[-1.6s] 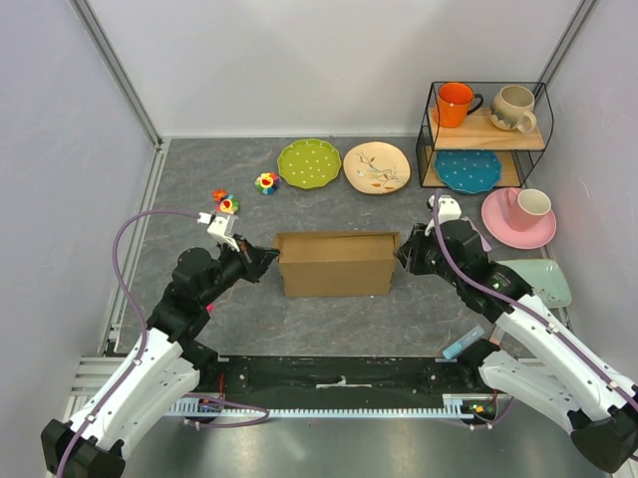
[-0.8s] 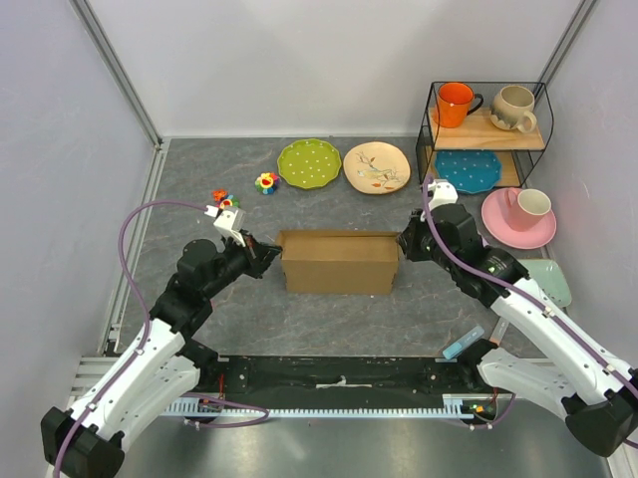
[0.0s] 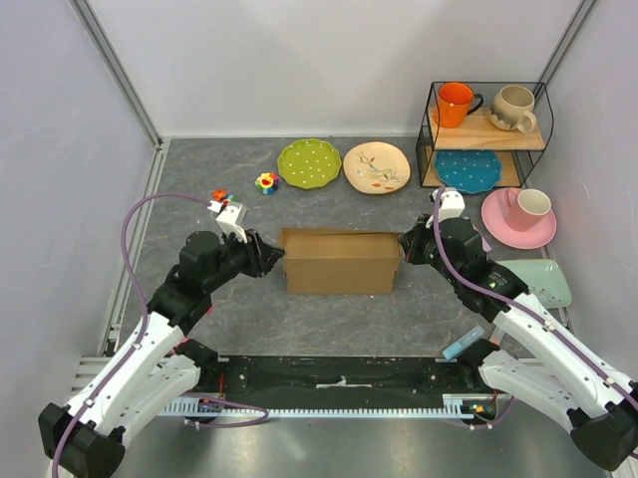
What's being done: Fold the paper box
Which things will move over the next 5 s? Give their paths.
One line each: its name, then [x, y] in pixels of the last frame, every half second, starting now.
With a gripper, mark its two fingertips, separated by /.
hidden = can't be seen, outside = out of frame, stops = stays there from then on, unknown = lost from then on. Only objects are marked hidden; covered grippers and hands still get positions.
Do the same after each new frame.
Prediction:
robot's left gripper: [275, 247]/[283, 249] [270, 230]/[280, 233] [277, 230]/[279, 231] [280, 235]/[280, 235] [279, 240]/[279, 240] [280, 239]/[280, 239] [280, 239]/[280, 239] [282, 240]/[282, 240] [276, 242]/[281, 243] [277, 237]/[282, 239] [281, 235]/[284, 236]

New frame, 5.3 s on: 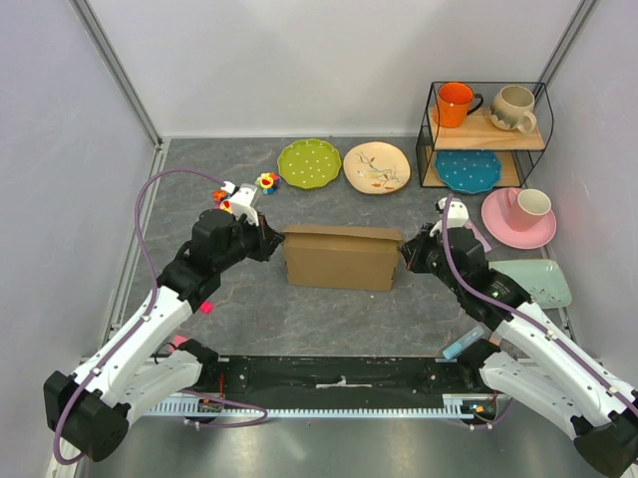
robot's left gripper: [283, 235]/[283, 235] [285, 237]/[285, 237] [287, 235]/[287, 235] [287, 236]/[287, 236] [287, 234]/[287, 234] [287, 234]/[287, 234] [288, 234]/[288, 234] [287, 235]/[287, 235] [276, 240]/[283, 242] [272, 222]/[279, 224] [289, 226]/[289, 226]

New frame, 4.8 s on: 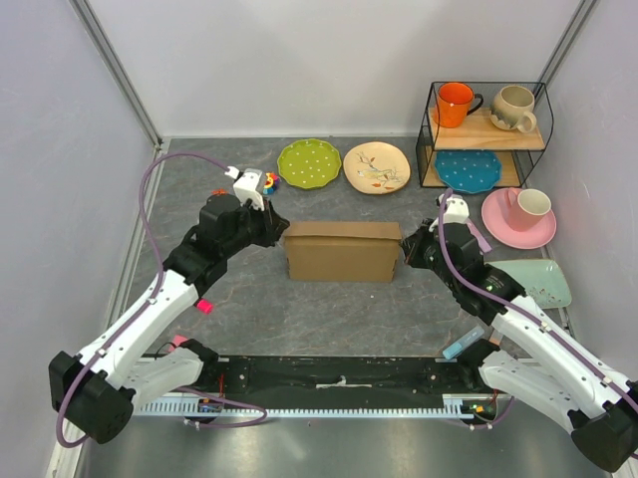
brown cardboard box: [342, 251] [342, 253] [342, 253] [341, 253] [338, 252] [337, 252] [337, 252] [337, 252] [337, 253] [345, 261] [351, 267]
robot's left gripper: [285, 221]/[287, 221] [290, 227]/[290, 227] [291, 225]/[291, 225] [291, 224]/[291, 225] [282, 221]/[284, 222] [283, 227]/[283, 227] [279, 215]/[279, 215] [299, 242]/[299, 242] [299, 243]/[299, 243] [285, 267]/[288, 268] [281, 273]/[288, 272]
robot's right gripper: [402, 242]/[402, 242] [401, 245]/[410, 246] [411, 219]/[416, 219] [393, 237]/[393, 237] [390, 234]/[390, 234] [390, 234]/[390, 234] [389, 233]/[389, 233] [385, 232]/[385, 232] [378, 239]/[378, 239] [389, 276]/[390, 276] [395, 277]/[412, 280]

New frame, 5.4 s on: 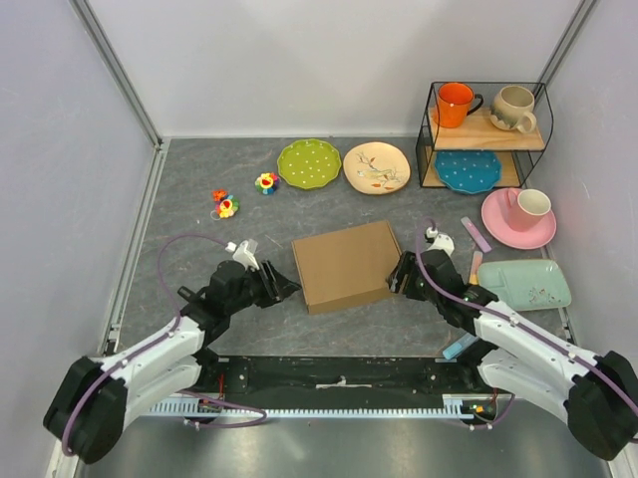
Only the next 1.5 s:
brown cardboard box: [350, 267] [343, 260] stops
robot's left gripper: [291, 288]/[299, 285] [293, 273]/[302, 270] [284, 257]/[298, 252] [239, 243]/[266, 231]
robot's right gripper: [388, 278]/[410, 283] [381, 278]/[398, 282] [382, 285]/[403, 290] [403, 241]/[432, 246]

